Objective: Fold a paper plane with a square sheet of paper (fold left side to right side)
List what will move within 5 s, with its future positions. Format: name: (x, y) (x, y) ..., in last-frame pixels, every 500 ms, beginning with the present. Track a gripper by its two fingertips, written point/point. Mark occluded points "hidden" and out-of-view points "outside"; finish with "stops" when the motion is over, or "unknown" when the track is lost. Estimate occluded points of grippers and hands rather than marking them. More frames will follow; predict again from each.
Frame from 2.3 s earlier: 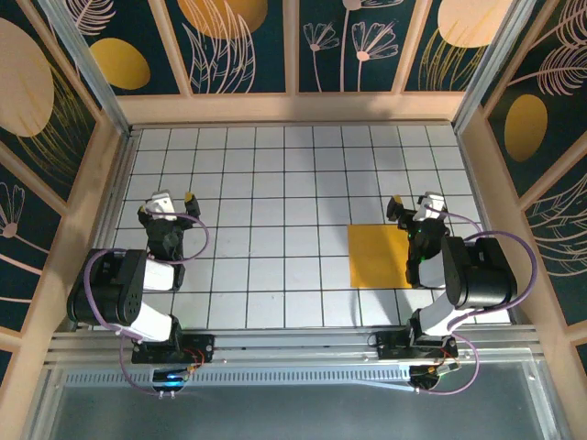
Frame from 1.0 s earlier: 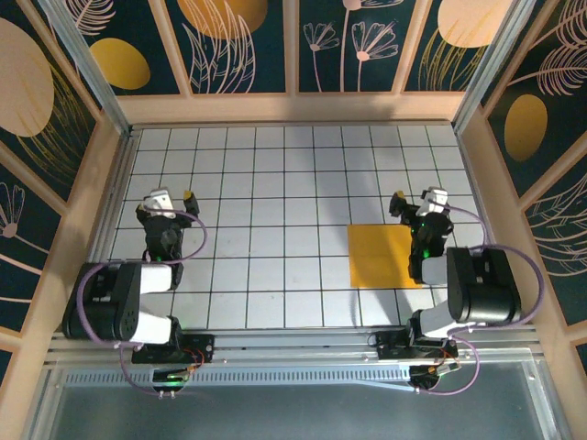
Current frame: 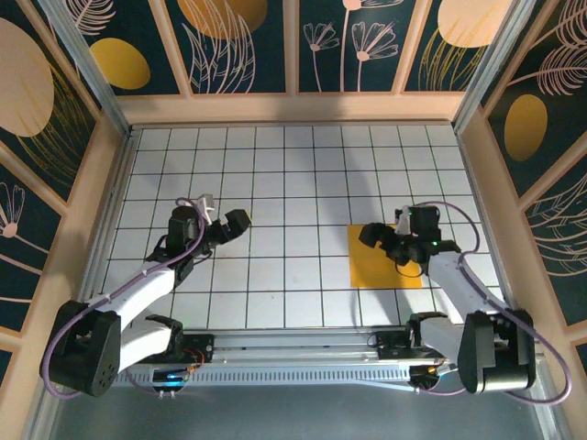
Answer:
orange square paper: (384, 256) (375, 251) (346, 248) (313, 245) (299, 244) (299, 244) (299, 244) (298, 244) (295, 245) (293, 246) (299, 238)
robot's left gripper: (227, 226)/(247, 216) (232, 228)/(252, 218) (229, 229)/(250, 218) (229, 230)/(249, 219) (245, 235)/(257, 228) (273, 248)/(280, 245) (274, 249)/(279, 247) (273, 252)/(277, 251) (275, 251)/(278, 249) (271, 250)/(278, 247) (246, 235)/(261, 227)
robot's right gripper: (361, 237)/(382, 249) (344, 242)/(363, 253) (312, 236)/(330, 246) (272, 233)/(289, 245) (277, 225)/(299, 233) (301, 219)/(330, 218) (299, 224)/(327, 219) (296, 227)/(324, 222) (294, 237)/(317, 231) (297, 240)/(311, 236) (299, 234)/(308, 233)

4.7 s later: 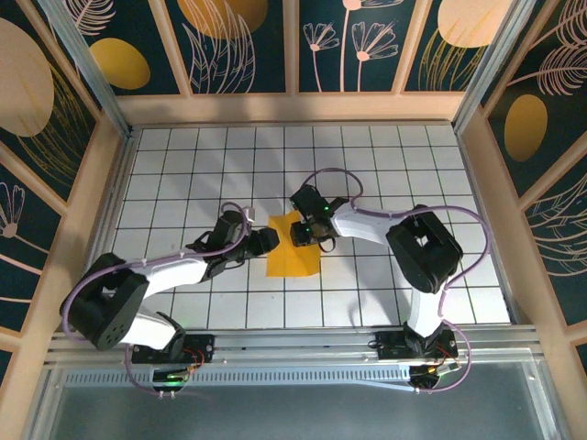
orange square paper: (293, 245) (304, 234) (307, 210) (300, 213) (292, 215) (289, 223) (288, 241) (288, 246) (297, 245) stops
robot's left gripper: (264, 242)/(277, 237) (242, 233)/(257, 223) (253, 213)/(262, 211) (263, 200)/(268, 205) (272, 205)/(272, 206) (274, 222)/(274, 222) (270, 240)/(270, 240) (269, 242)/(275, 238) (284, 231)/(293, 226) (291, 236)/(301, 230) (290, 235)/(300, 230)
robot's right gripper: (298, 239)/(308, 237) (301, 226)/(308, 225) (300, 206)/(304, 205) (290, 212)/(291, 210) (293, 206)/(296, 205) (311, 203)/(326, 204) (322, 229)/(325, 230) (318, 246)/(318, 246) stops

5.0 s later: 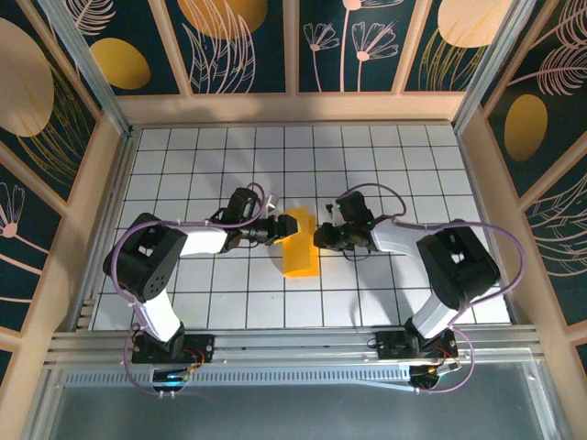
robot's left gripper: (290, 235)/(300, 230) (290, 235)/(300, 230) (290, 235)/(300, 230) (287, 228)/(298, 223) (272, 233)/(286, 228) (273, 241)/(287, 237) (279, 246)/(292, 242) (283, 245)/(293, 242) stops
robot's right gripper: (315, 242)/(319, 243) (311, 228)/(323, 232) (304, 239)/(310, 242) (307, 243)/(308, 243) (310, 244)/(310, 244) (309, 246)/(309, 246) (309, 246)/(310, 246) (310, 246)/(310, 246) (311, 244)/(317, 246) (327, 229)/(337, 232) (329, 232)/(339, 234)

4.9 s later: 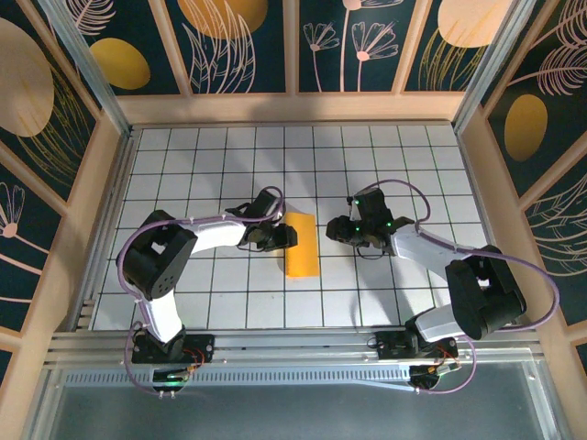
robot's left gripper: (283, 246)/(294, 244) (283, 246)/(295, 244) (283, 246)/(295, 244) (283, 246)/(295, 244) (283, 246)/(295, 244) (283, 246)/(295, 244) (283, 245)/(296, 243) (279, 227)/(295, 226) (301, 236)/(302, 236) (297, 248)/(298, 248) (291, 249)/(291, 249)
robot's right gripper: (329, 232)/(338, 234) (329, 232)/(339, 234) (329, 233)/(338, 236) (326, 235)/(334, 238) (320, 243)/(321, 243) (312, 252)/(312, 252) stops

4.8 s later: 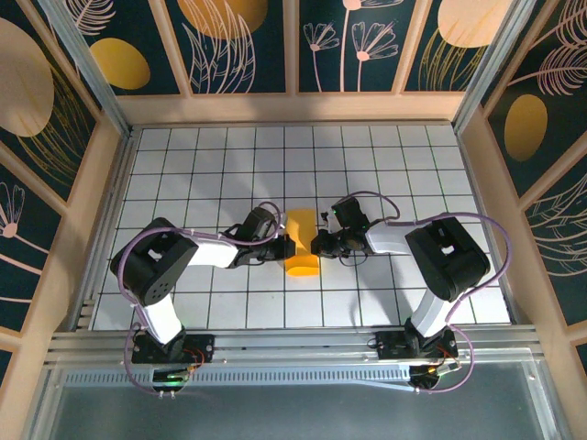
robot's left gripper: (294, 250)/(295, 250) (282, 247)/(282, 247) (290, 243)/(290, 243) (295, 252)/(296, 252) (295, 252)/(295, 252) (296, 252)/(296, 252) (297, 252)/(297, 252) (290, 260)/(290, 260) (281, 265)/(281, 265) (293, 258)/(293, 258) (294, 263)/(294, 263)
robot's right gripper: (312, 252)/(312, 252) (312, 252)/(312, 252) (312, 252)/(312, 252) (312, 252)/(312, 252) (313, 251)/(313, 251) (305, 239)/(306, 239) stops

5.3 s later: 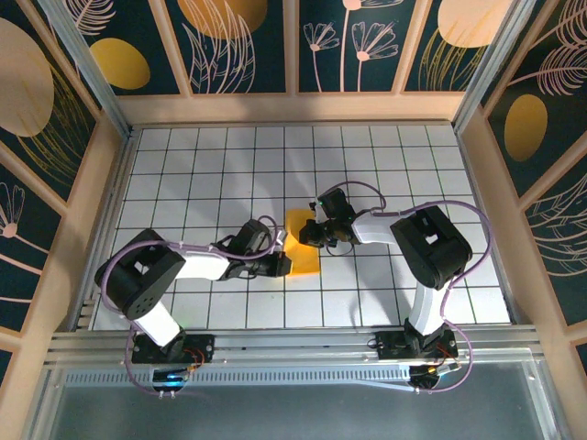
robot's left gripper: (291, 269)/(291, 269) (286, 277)/(286, 277) (283, 253)/(284, 253) (291, 255)/(291, 255) (294, 256)/(294, 256) (294, 256)/(295, 256) (295, 256)/(295, 256) (296, 246)/(296, 246) (294, 245)/(294, 245) (283, 234)/(284, 234) (281, 230)/(281, 230)
robot's right gripper: (301, 241)/(301, 241) (301, 241)/(301, 241) (301, 241)/(301, 241) (301, 241)/(301, 241) (308, 237)/(309, 237) (304, 257)/(304, 257) stops

